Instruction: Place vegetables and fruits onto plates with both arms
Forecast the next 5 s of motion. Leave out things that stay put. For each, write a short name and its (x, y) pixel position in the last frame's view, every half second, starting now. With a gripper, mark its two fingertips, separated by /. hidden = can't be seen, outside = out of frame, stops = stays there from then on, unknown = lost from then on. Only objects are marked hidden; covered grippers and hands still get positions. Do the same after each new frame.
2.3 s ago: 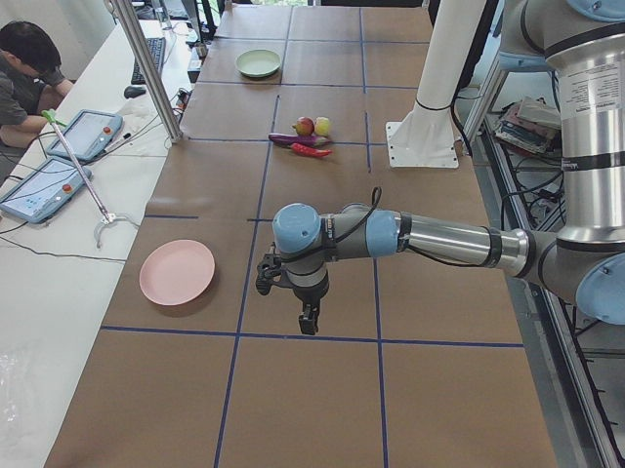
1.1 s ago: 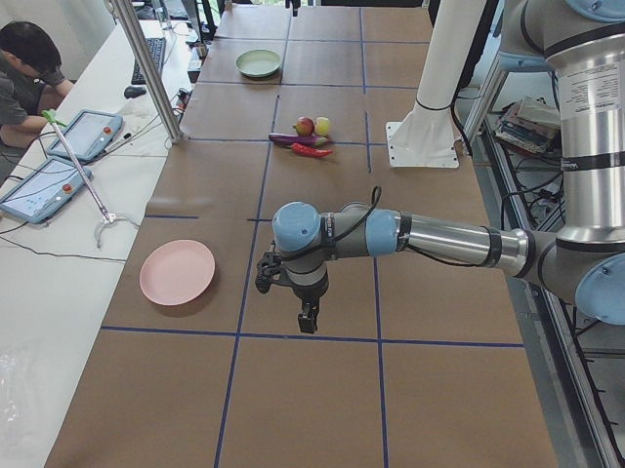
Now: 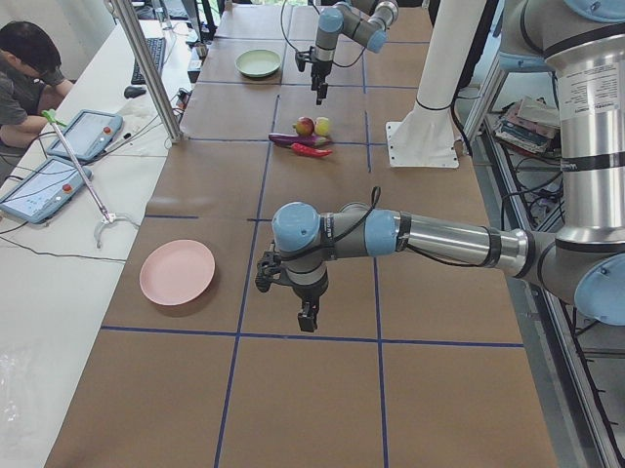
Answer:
yellow-green peach: (322, 126) (322, 126) (322, 126) (322, 126) (314, 115) (293, 90) (273, 65) (261, 53) (259, 50) (267, 54) (269, 55)
robot's left gripper: (312, 327)/(320, 292) (312, 326)/(320, 292) (313, 326)/(320, 292) (313, 327)/(320, 293) (313, 327)/(320, 293) (313, 326)/(320, 292) (308, 319)/(317, 286) (305, 314)/(314, 281) (306, 309)/(314, 276) (306, 309)/(314, 275) (298, 303)/(308, 270)
robot's right gripper: (317, 104)/(312, 91) (319, 127)/(315, 112) (320, 132)/(316, 116) (320, 135)/(316, 119) (321, 132)/(318, 119) (312, 107)/(310, 94) (277, 70)/(272, 59) (255, 59)/(249, 51) (260, 55)/(254, 48) (269, 60)/(263, 54) (270, 61)/(263, 53)

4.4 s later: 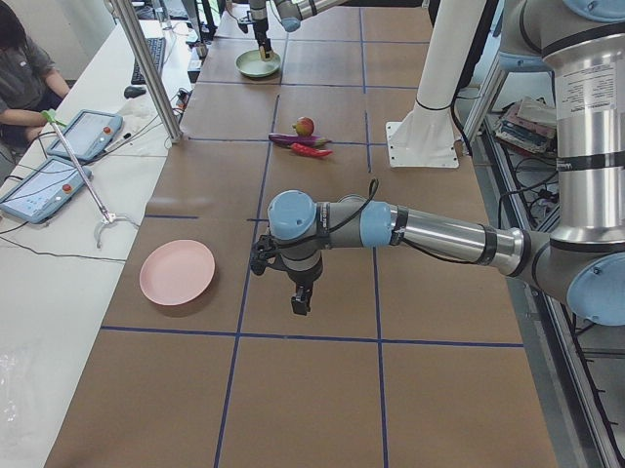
purple eggplant: (298, 139) (298, 139) (298, 139) hidden hidden hidden (298, 139) (298, 139) (298, 139) (288, 131) (251, 154)
robot's left gripper: (306, 309)/(314, 275) (302, 306)/(312, 273) (273, 282)/(287, 251) (261, 230)/(274, 203) (282, 179)/(292, 156) (303, 149)/(305, 130) (306, 142)/(305, 126) (315, 146)/(314, 133) (318, 148)/(318, 137) (313, 138)/(313, 132) (283, 140)/(281, 134)
robot's right gripper: (268, 59)/(262, 53) (270, 62)/(264, 54) (262, 42)/(258, 34) (279, 17)/(277, 9) (299, 14)/(297, 6) stops

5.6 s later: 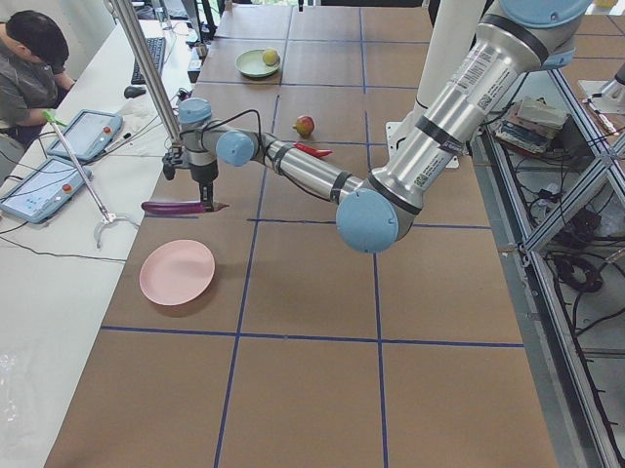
red pomegranate: (305, 127) (305, 127) (305, 127) (305, 127) (305, 127) (305, 127) (305, 127) (305, 127) (302, 124) (299, 120) (292, 111)
purple eggplant: (182, 208) (174, 235) (167, 261) (161, 280) (163, 274) stops
robot's left gripper: (211, 211)/(211, 205) (189, 267)/(190, 260) (187, 277)/(191, 265) (190, 267)/(197, 242) (202, 249)/(209, 224) (207, 246)/(214, 220) (208, 244)/(215, 219) (211, 241)/(217, 216) stops
robot's right gripper: (301, 14)/(301, 6) (302, 13)/(301, 5) (301, 12)/(300, 4) (297, 13)/(295, 6) (286, 34)/(278, 28) (284, 72)/(275, 64) (294, 109)/(286, 98) (303, 124)/(296, 111) (306, 130)/(299, 117) (306, 135)/(299, 123) (290, 118)/(285, 107)

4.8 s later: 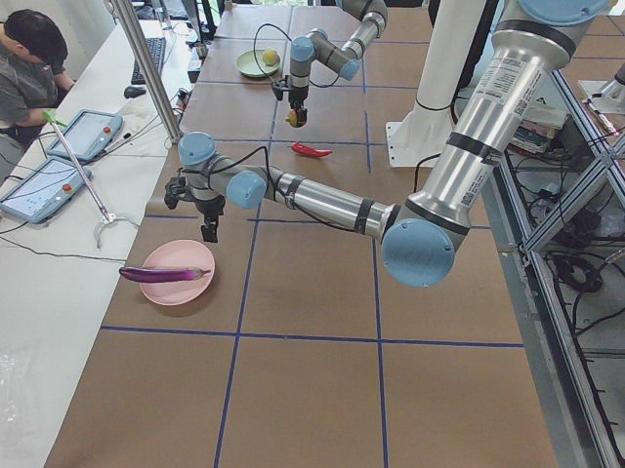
red pomegranate: (297, 118) (283, 100) (269, 81) (255, 63) stops
red chili pepper: (310, 150) (310, 150) (310, 150) (310, 150) (310, 150) (310, 150) (310, 150) (310, 150) (310, 150) (310, 150) (293, 155)
robot's left gripper: (214, 241)/(220, 216) (216, 241)/(222, 216) (218, 240)/(224, 215) (219, 238)/(225, 213) (221, 237)/(226, 213) (231, 222)/(237, 200) (258, 185)/(263, 165) (283, 163)/(287, 145) (301, 155)/(304, 141) (303, 154)/(305, 143) (303, 155)/(305, 148)
robot's right gripper: (299, 127)/(293, 116) (267, 92)/(265, 82) (252, 66)/(249, 57) (256, 70)/(254, 62) (253, 64)/(250, 54) (256, 36)/(255, 27) (287, 17)/(286, 9) (314, 9)/(314, 1) stops

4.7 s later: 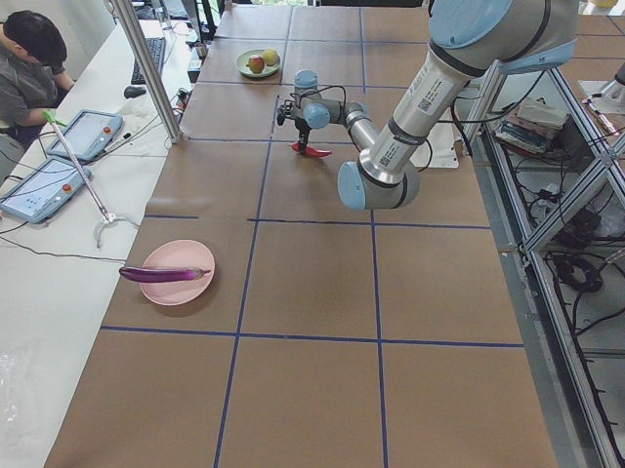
red chili pepper: (310, 150) (284, 158) (258, 167) (228, 196) (195, 244) (184, 264) stops
robot's left gripper: (303, 155)/(305, 145) (301, 155)/(302, 149) (264, 160)/(265, 154) (207, 212)/(207, 205) (179, 255)/(181, 249) (168, 261)/(176, 242) (173, 260)/(183, 235) (210, 262)/(223, 234) (268, 300)/(276, 268) (301, 330)/(308, 296) (311, 341)/(316, 306)

